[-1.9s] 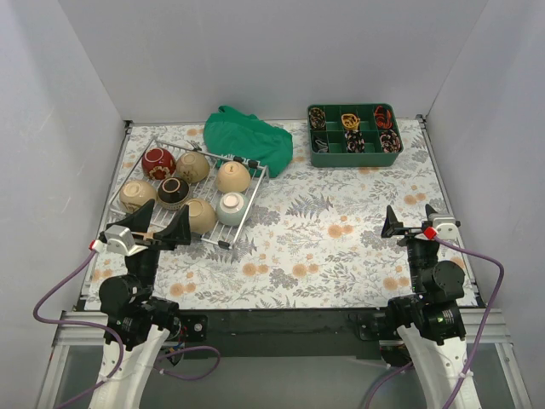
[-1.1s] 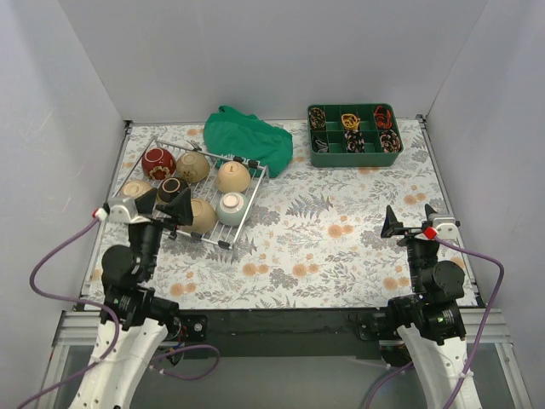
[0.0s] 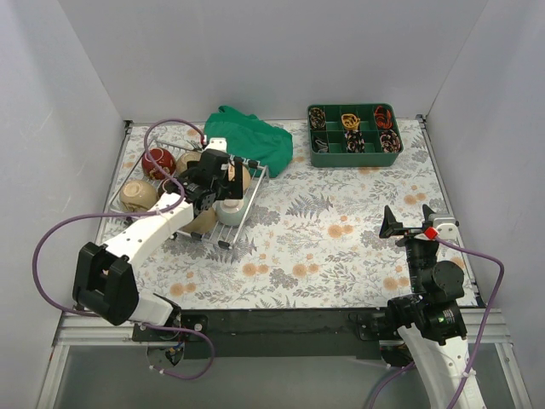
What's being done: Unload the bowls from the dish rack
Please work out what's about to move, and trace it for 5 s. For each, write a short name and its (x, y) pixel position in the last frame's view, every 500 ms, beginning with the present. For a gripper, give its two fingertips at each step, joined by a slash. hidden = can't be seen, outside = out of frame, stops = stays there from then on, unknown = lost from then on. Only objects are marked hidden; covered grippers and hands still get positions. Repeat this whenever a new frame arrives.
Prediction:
beige bowl with white interior: (198, 216) (198, 216) (198, 216) (198, 216) (197, 215) (196, 215) (195, 215) (196, 212) (198, 206) (198, 193) (200, 178)
robot's left gripper: (205, 188)/(236, 188) (200, 194)/(231, 195) (187, 210)/(218, 212) (190, 208)/(218, 218) (191, 209)/(216, 223) (188, 210)/(210, 225) (189, 210)/(209, 223) (192, 208)/(214, 218) (195, 203)/(216, 211) (192, 193)/(213, 198) (189, 178)/(212, 178)
robot's right gripper: (387, 205)/(423, 204) (387, 205)/(422, 204) (387, 205)/(422, 204) (388, 205)/(423, 204) (387, 205)/(422, 204) (388, 205)/(423, 204) (388, 205)/(423, 204) (388, 205)/(423, 204) (383, 206)/(418, 204) (364, 213)/(396, 200) (328, 216)/(349, 202)

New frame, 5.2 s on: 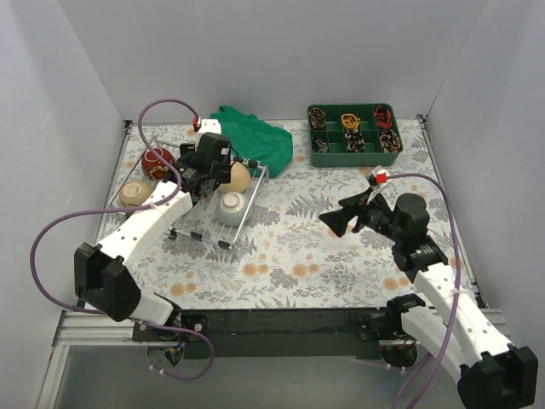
beige bowl with white interior: (201, 173) (236, 174) (257, 186) (277, 193) (316, 191) (371, 182) stops
robot's left gripper: (193, 171)/(217, 171) (221, 164)/(244, 160) (243, 183)/(260, 177) (246, 184)/(262, 179) (199, 175)/(230, 174) (189, 186)/(221, 184) (189, 186)/(222, 184) (192, 186)/(224, 185) (201, 196)/(232, 196) (200, 199)/(229, 198) (185, 199)/(212, 196)
robot's right gripper: (320, 214)/(338, 201) (290, 195)/(304, 185) (268, 189)/(279, 184) (274, 186)/(274, 186) (346, 191)/(346, 191) (389, 189)/(389, 189) (381, 186)/(391, 190) (381, 171)/(408, 180) (336, 211)/(362, 209) (330, 221)/(355, 215) (330, 222)/(354, 215)

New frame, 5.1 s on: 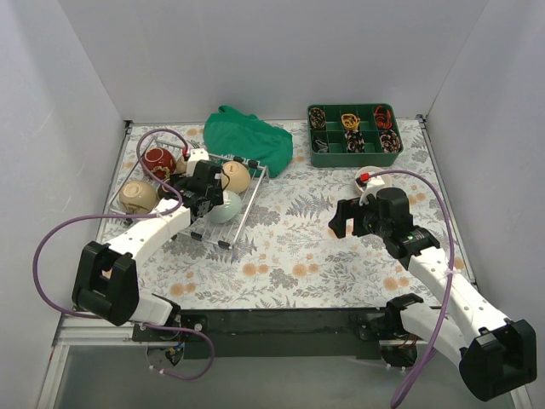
pale green bowl: (225, 207) (226, 207) (232, 209) (237, 210) (239, 210) (240, 209) (240, 209) (240, 209) (239, 208) (232, 206) (223, 198)
robot's left gripper: (182, 199)/(209, 195) (176, 196)/(204, 191) (198, 197)/(226, 187) (209, 213)/(230, 197) (213, 214)/(229, 197) (215, 212)/(230, 195) (213, 209)/(229, 193) (220, 215)/(236, 200) (223, 212)/(236, 197) (216, 209)/(228, 196) (204, 201)/(219, 190)

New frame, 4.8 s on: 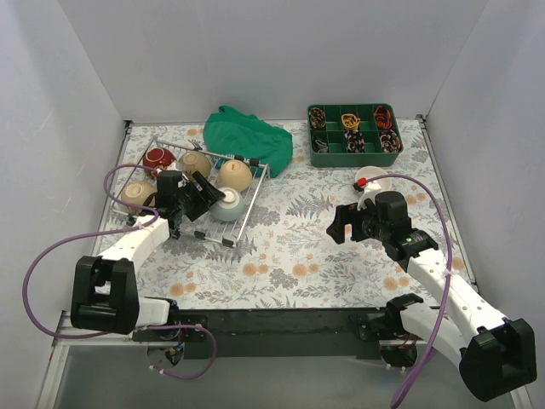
pale green bowl: (227, 204) (216, 190) (237, 182) (261, 199) (276, 217) (281, 224) (283, 223) hidden (325, 188) stops
robot's left gripper: (210, 207)/(223, 195) (197, 190)/(215, 183) (220, 178)/(241, 185) (247, 182)/(261, 202) (263, 203)/(271, 228) (269, 210)/(274, 235) (268, 214)/(274, 239) (243, 182)/(267, 208) (192, 164)/(225, 166) (185, 164)/(219, 163) (183, 163)/(217, 163)
robot's right gripper: (327, 229)/(350, 222) (324, 233)/(345, 225) (314, 231)/(334, 221) (298, 204)/(314, 191) (283, 203)/(290, 187) (275, 233)/(274, 223) (276, 235)/(275, 233) (303, 202)/(305, 200) (320, 190)/(322, 189) (315, 193)/(319, 190) (300, 194)/(319, 183)

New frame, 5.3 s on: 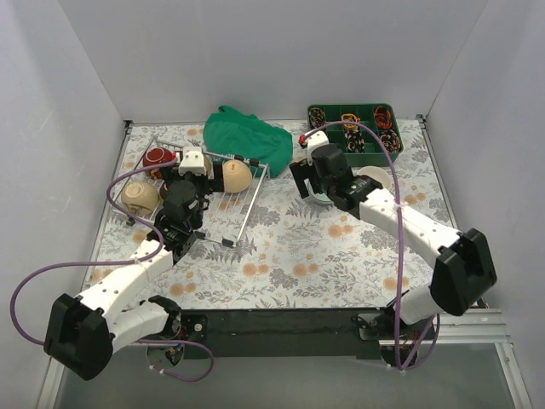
black patterned bowl with tan interior: (176, 193) (176, 193) (176, 193) (176, 193) (176, 193) (176, 193) (176, 193) (182, 193) (188, 193) (190, 185) (196, 179)
robot's left gripper: (181, 164)/(215, 164) (181, 172)/(213, 175) (167, 182)/(195, 187) (165, 182)/(193, 188) (168, 185)/(194, 194) (169, 185)/(194, 196) (173, 186)/(193, 197) (177, 191)/(195, 203) (185, 190)/(204, 199) (185, 184)/(206, 191) (190, 173)/(213, 176)
robot's right gripper: (303, 182)/(330, 169) (326, 205)/(354, 193) (322, 214)/(349, 202) (320, 216)/(347, 203) (318, 218)/(344, 206) (317, 220)/(342, 207) (315, 221)/(340, 207) (315, 219)/(340, 205) (314, 220)/(339, 206) (311, 224)/(333, 209) (301, 227)/(321, 211)

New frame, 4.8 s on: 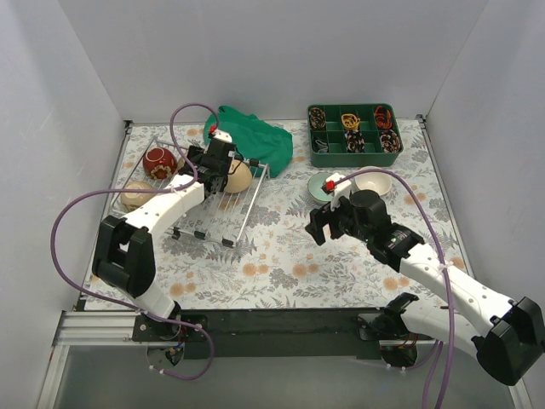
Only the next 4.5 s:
black patterned bowl with tan interior: (192, 178) (203, 181) (235, 180) (261, 191) (272, 195) (296, 207) (351, 205) (364, 211) stops
robot's left gripper: (187, 174)/(208, 180) (200, 170)/(223, 170) (226, 177)/(245, 172) (246, 186)/(260, 180) (250, 190)/(262, 185) (231, 177)/(255, 177) (195, 180)/(227, 180) (185, 180)/(218, 180) (184, 180)/(217, 179) (191, 183)/(222, 182)
robot's right gripper: (306, 227)/(327, 211) (292, 223)/(311, 208) (277, 207)/(295, 196) (267, 198)/(282, 192) (274, 192)/(274, 192) (305, 203)/(305, 203) (373, 208)/(373, 208) (378, 221)/(378, 221) (371, 215)/(383, 219) (372, 191)/(399, 199)

